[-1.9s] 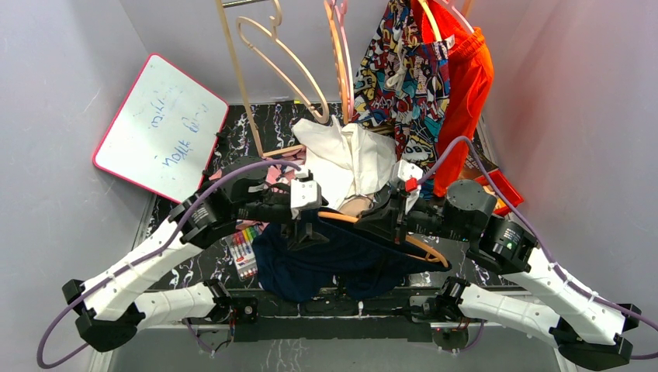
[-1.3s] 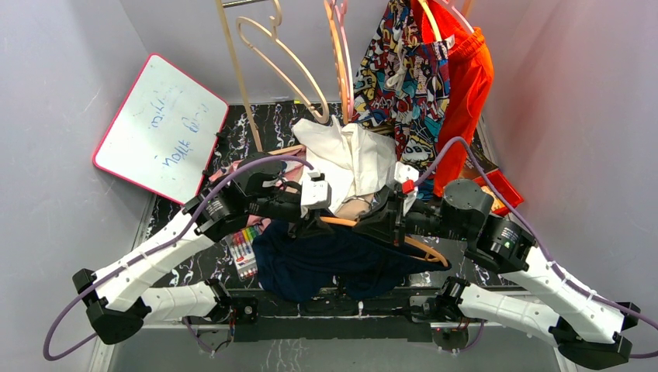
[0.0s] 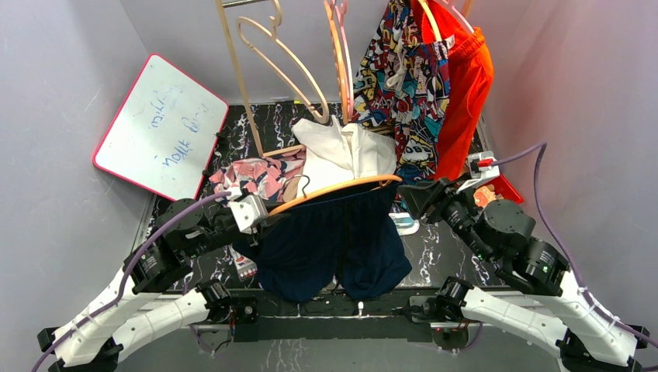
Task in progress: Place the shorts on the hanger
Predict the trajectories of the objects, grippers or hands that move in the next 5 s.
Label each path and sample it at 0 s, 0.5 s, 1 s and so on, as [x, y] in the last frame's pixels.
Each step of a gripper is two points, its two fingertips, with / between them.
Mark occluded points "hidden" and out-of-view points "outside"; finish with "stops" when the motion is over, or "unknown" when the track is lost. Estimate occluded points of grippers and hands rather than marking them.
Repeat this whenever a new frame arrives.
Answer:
navy blue shorts: [329, 240] [329, 240] [329, 240] [330, 240] [330, 241] [331, 241] [334, 240] [338, 236] [341, 231] [342, 222] [342, 215]
orange hanger with black hook: [331, 197] [331, 197] [331, 196] [332, 196] [334, 197] [337, 201] [340, 202] [344, 197] [346, 193] [344, 188] [342, 185]
robot's left gripper: [289, 205]/[292, 212] [289, 204]/[292, 211] [290, 205]/[293, 211] [292, 204]/[295, 211] [292, 206]/[295, 212] [292, 206]/[295, 213] [302, 221]/[304, 228] [303, 224]/[305, 231] [309, 229]/[311, 236] [312, 233]/[313, 239] [312, 235]/[313, 241]
robot's right gripper: [398, 186]/[415, 182] [397, 184]/[407, 187] [395, 182]/[408, 189] [394, 179]/[404, 185] [394, 181]/[398, 183] [397, 186]/[397, 186] [407, 180]/[407, 180] [420, 165]/[420, 165] [408, 162]/[408, 162] [395, 150]/[395, 150] [380, 143]/[380, 143]

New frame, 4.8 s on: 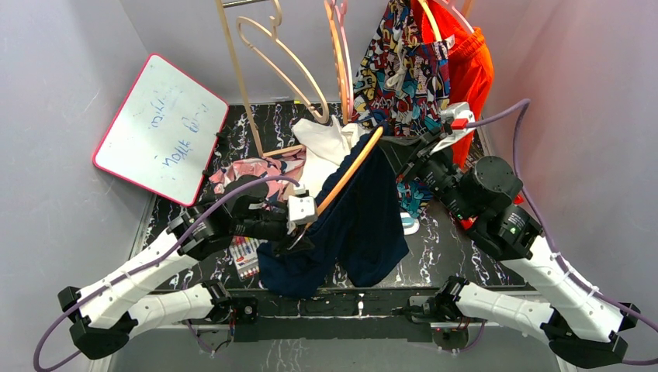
navy blue shorts: [342, 216] [340, 214] [337, 218] [332, 226] [326, 240] [327, 249] [329, 257] stops
orange hanger with black hook: [342, 185] [341, 186] [340, 187] [340, 190] [335, 209] [334, 222] [340, 229] [344, 226] [345, 225] [343, 230] [338, 229]
robot's left gripper: [314, 237]/[315, 243] [319, 241]/[320, 247] [330, 219]/[332, 224] [309, 218]/[311, 223] [304, 239]/[305, 245] [303, 245]/[303, 251] [296, 219]/[301, 249] [294, 191]/[305, 233] [328, 192]/[338, 225] [343, 224]/[343, 228] [341, 219]/[342, 223]
robot's right gripper: [372, 141]/[372, 141] [364, 141]/[364, 141] [344, 197]/[344, 197] [365, 219]/[372, 201] [359, 210]/[371, 183] [341, 224]/[343, 212] [348, 224]/[348, 223] [357, 220]/[358, 219] [355, 223]/[356, 221] [355, 227]/[355, 225] [352, 230]/[357, 210]

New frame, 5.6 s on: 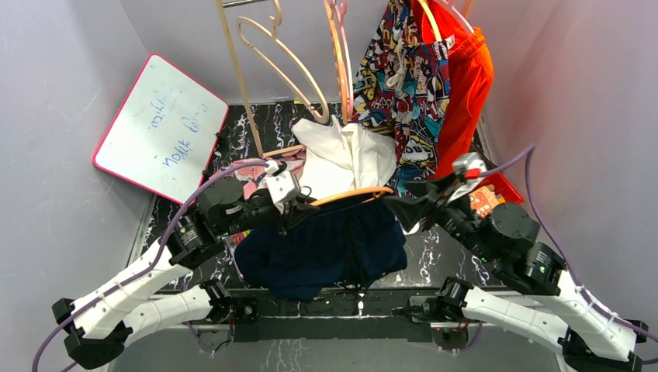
navy blue shorts: [324, 248] [325, 240] [325, 240] [325, 241] [324, 243] [324, 245] [320, 256] [317, 255] [315, 256] stops
orange hanger with black hook: [319, 206] [318, 195] [318, 195] [318, 195] [318, 199] [319, 203] [324, 221] [314, 221] [306, 231] [305, 236] [304, 238]
robot's left gripper: [318, 202]/[320, 206] [311, 193]/[313, 197] [310, 194]/[312, 198] [311, 196]/[313, 200] [311, 196]/[313, 200] [315, 205]/[316, 210] [326, 222]/[327, 226] [305, 223]/[307, 227] [302, 230]/[303, 235] [300, 235]/[299, 240] [297, 238]/[296, 242]
robot's right gripper: [383, 196]/[400, 183] [374, 187]/[391, 190] [377, 176]/[390, 183] [378, 176]/[385, 180] [381, 181]/[381, 181] [395, 183]/[395, 183] [387, 159]/[387, 159] [389, 178]/[404, 175] [363, 214]/[381, 205] [345, 224]/[361, 211] [341, 229]/[355, 215]

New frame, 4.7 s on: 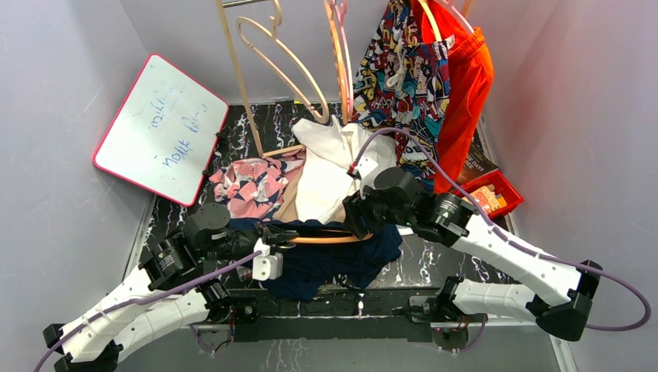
navy blue shorts: [311, 256] [311, 256] [312, 254] [316, 251] [318, 247] [320, 247] [320, 248] [323, 254] [325, 256] [331, 252] [339, 254]
orange hanger with black hook: [304, 237] [304, 238] [306, 233] [310, 223] [314, 219] [316, 217] [316, 221] [322, 226] [325, 228] [330, 216] [339, 221]
robot's left gripper: [299, 236]/[298, 241] [297, 238]/[296, 242] [296, 237]/[296, 242] [295, 224]/[296, 229] [300, 220]/[301, 224] [317, 213]/[318, 217] [319, 214]/[320, 218] [328, 218]/[329, 223] [332, 218]/[333, 222] [332, 204]/[335, 233] [299, 194]/[309, 238]
robot's right gripper: [343, 225]/[358, 212] [341, 228]/[355, 214] [349, 223]/[350, 222] [367, 209]/[367, 209] [362, 200]/[362, 200] [327, 194]/[327, 194] [344, 192]/[358, 178] [339, 215]/[346, 194] [336, 227]/[339, 208] [343, 223]/[344, 218] [356, 221]/[358, 215]

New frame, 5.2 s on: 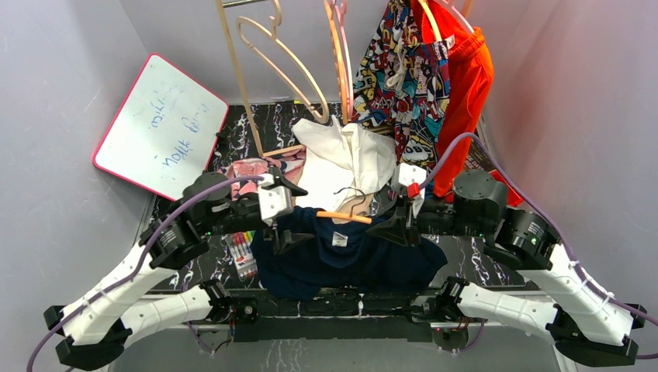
navy blue shorts: [342, 255] [346, 254] [347, 253] [347, 253] [347, 253] [348, 251] [352, 248] [355, 244] [355, 225] [350, 201] [345, 188]
orange hanger with black hook: [343, 223] [345, 222] [343, 220] [344, 219] [345, 218] [346, 217] [355, 211] [363, 207] [368, 183] [364, 150] [357, 131]
robot's left gripper: [308, 194]/[316, 235] [321, 221]/[321, 227] [318, 218]/[319, 225] [321, 218]/[322, 225] [320, 215]/[320, 222] [317, 199]/[321, 230] [310, 182]/[319, 212] [302, 175]/[310, 190] [282, 149]/[308, 190] [308, 149]/[327, 182] [336, 151]/[356, 176]
robot's right gripper: [367, 228]/[368, 222] [368, 231]/[370, 219] [365, 213]/[372, 187] [338, 203]/[345, 185] [336, 203]/[337, 200] [344, 205]/[344, 205] [355, 199]/[355, 199] [370, 196]/[370, 196] [379, 168]/[379, 168] [359, 125]/[359, 125] [363, 111]/[363, 111]

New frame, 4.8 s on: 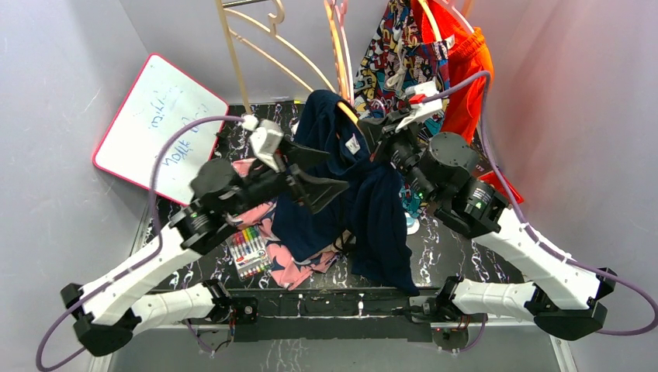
navy blue shorts: [347, 192] [343, 185] [341, 186] [341, 187] [342, 190] [344, 190] [352, 194] [362, 201] [369, 215] [377, 230] [377, 233]
orange hanger with black hook: [358, 137] [356, 127] [349, 128] [348, 131] [347, 133] [350, 134] [361, 140] [374, 152] [374, 172] [374, 191] [373, 197]
pink notched hanger: [342, 58] [344, 53] [345, 52] stops
robot's left gripper: [329, 154]/[347, 181] [338, 148]/[357, 178] [365, 159]/[374, 191] [375, 164]/[378, 189] [389, 185]/[389, 193] [393, 190]/[394, 206] [378, 173]/[384, 214] [305, 163]/[321, 205] [302, 158]/[329, 187] [314, 145]/[341, 180] [320, 154]/[337, 176]
robot's right gripper: [361, 118]/[361, 118] [361, 112]/[361, 112] [358, 118]/[358, 118] [357, 123]/[357, 123] [355, 123]/[355, 123] [360, 123]/[360, 123] [369, 127]/[369, 127] [390, 151]/[390, 151] [392, 176]/[392, 176] [375, 183]/[375, 183] [378, 186]/[378, 186]

